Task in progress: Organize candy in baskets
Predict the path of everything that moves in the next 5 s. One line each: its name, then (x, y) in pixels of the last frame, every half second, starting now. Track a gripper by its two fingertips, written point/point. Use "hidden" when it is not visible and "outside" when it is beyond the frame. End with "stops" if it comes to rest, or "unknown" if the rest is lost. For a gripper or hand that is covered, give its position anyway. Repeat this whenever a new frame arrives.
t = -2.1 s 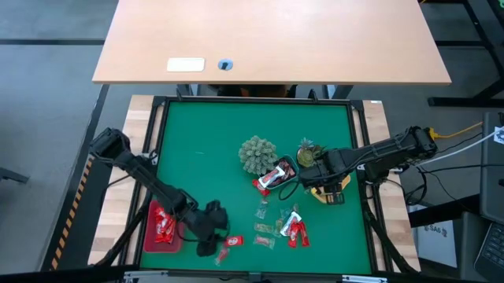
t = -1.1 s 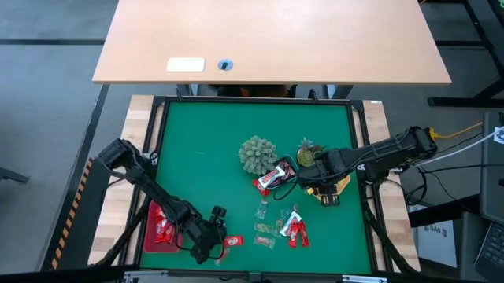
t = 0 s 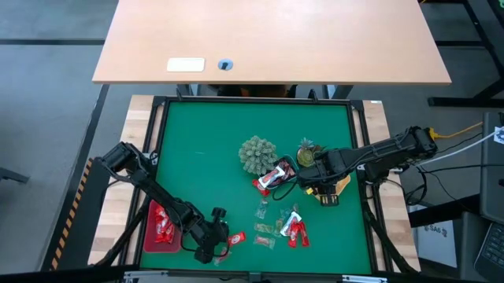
red wrapped chocolate bar: (235, 239) (235, 244) (198, 240) (187, 228) (177, 217) (173, 215) stops
robot's left gripper: (225, 241)/(225, 241) (224, 245)/(224, 245) (186, 243)/(186, 243) (152, 232)/(152, 232) (155, 220)/(157, 222) (186, 204)/(189, 208) (200, 193)/(203, 197) stops
robot's right gripper: (322, 188)/(321, 179) (322, 188)/(321, 179) (321, 188)/(320, 179) (321, 188)/(320, 180) (319, 189)/(318, 180) (308, 200)/(306, 191) (304, 211)/(300, 203) (299, 214)/(295, 206) (298, 213)/(294, 205) (296, 214)/(292, 207) (294, 212)/(294, 211)

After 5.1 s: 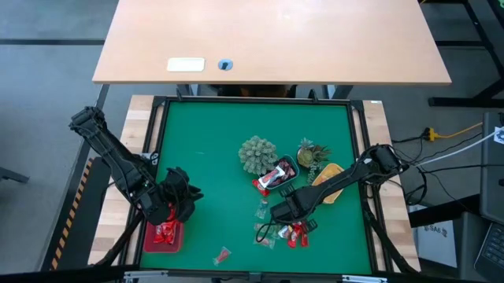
robot's left gripper: (201, 192)/(204, 196) (213, 195)/(215, 201) (222, 198)/(223, 204) (223, 197)/(224, 203) (223, 197)/(224, 203) (223, 197)/(224, 203) (224, 197)/(225, 204) stops
robot's right gripper: (294, 211)/(294, 211) (301, 207)/(301, 207) (316, 199)/(316, 199) (336, 188)/(336, 188) (340, 187)/(340, 185) (341, 192)/(338, 183) (313, 211)/(310, 201) (291, 230)/(287, 220) (290, 230)/(285, 222) (291, 232)/(286, 224) (289, 230)/(287, 227)

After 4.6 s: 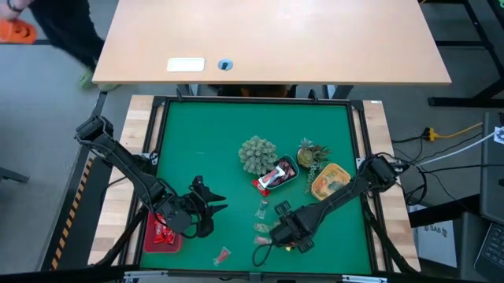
robot's left gripper: (226, 200)/(228, 206) (226, 200)/(228, 206) (226, 200)/(228, 206) (226, 200)/(228, 206) (226, 200)/(228, 206) (226, 200)/(228, 206) (226, 200)/(228, 206) (227, 200)/(228, 206) (226, 238)/(227, 243) (218, 253)/(219, 258) (221, 250)/(223, 255)
robot's right gripper: (291, 232)/(286, 224) (289, 229)/(288, 227) (285, 211)/(284, 209) (276, 174)/(275, 171) (276, 167)/(275, 165) (276, 169)/(275, 163) (276, 170)/(275, 160) (286, 170)/(285, 159) (293, 186)/(292, 176) (298, 203)/(295, 193) (297, 220)/(292, 209)

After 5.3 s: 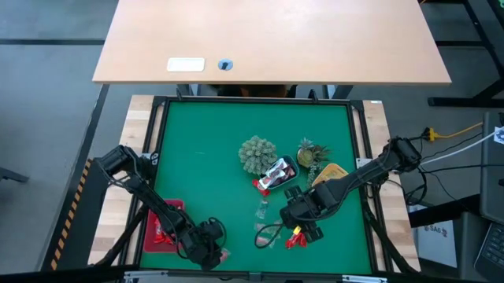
robot's left gripper: (220, 251)/(222, 256) (222, 251)/(223, 253) (227, 250)/(227, 251) (221, 254)/(222, 260) (227, 244)/(230, 252) (231, 233)/(233, 241) (225, 246)/(226, 253) (219, 253)/(220, 259) (212, 258)/(215, 263) (210, 260)/(216, 262) (212, 253)/(218, 255)

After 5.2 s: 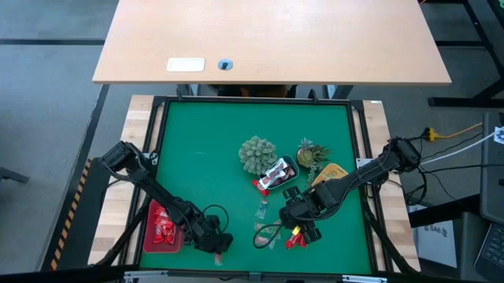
pink candy in clear wrapper: (218, 256) (224, 255) (232, 246) (254, 232) (258, 233) (263, 234) (266, 235) (267, 236) (268, 236) (268, 235) (282, 228)
robot's left gripper: (213, 253)/(219, 254) (220, 251)/(224, 252) (230, 243)/(230, 243) (253, 227)/(253, 227) (268, 224)/(268, 224) (266, 230)/(266, 230) (265, 233)/(265, 233) stops
robot's right gripper: (294, 226)/(290, 215) (293, 227)/(288, 216) (293, 227)/(288, 216) (277, 235)/(272, 224) (274, 234)/(267, 224) (274, 232)/(267, 222) (275, 237)/(268, 227) (275, 236)/(268, 227) (273, 234)/(270, 230) (272, 234)/(272, 234) (282, 229)/(282, 229)

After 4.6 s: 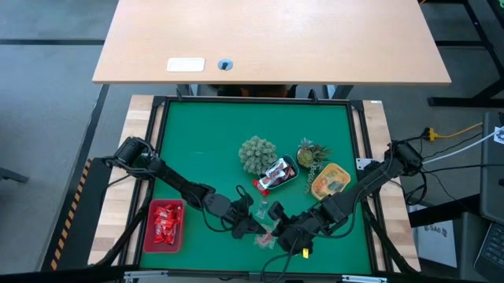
pink candy in clear wrapper: (269, 235) (286, 226) hidden hidden hidden hidden (331, 192) stops
red wrapped chocolate bar: hidden (295, 238) (295, 238) (295, 238) (295, 238) (295, 238) (295, 238) (295, 238) (294, 238) (294, 237) (285, 230)
robot's left gripper: (265, 233)/(265, 233) (262, 230)/(263, 233) (263, 226)/(263, 229) (263, 226)/(264, 229) (264, 222)/(265, 225) stops
robot's right gripper: (273, 235)/(273, 235) (290, 223)/(290, 223) (324, 194)/(324, 194) (334, 186)/(334, 185) (335, 187)/(332, 182) (324, 206)/(320, 197) (310, 234)/(304, 226) (306, 231)/(300, 225) (308, 231)/(302, 226) (307, 228)/(306, 226) (294, 220)/(292, 218)

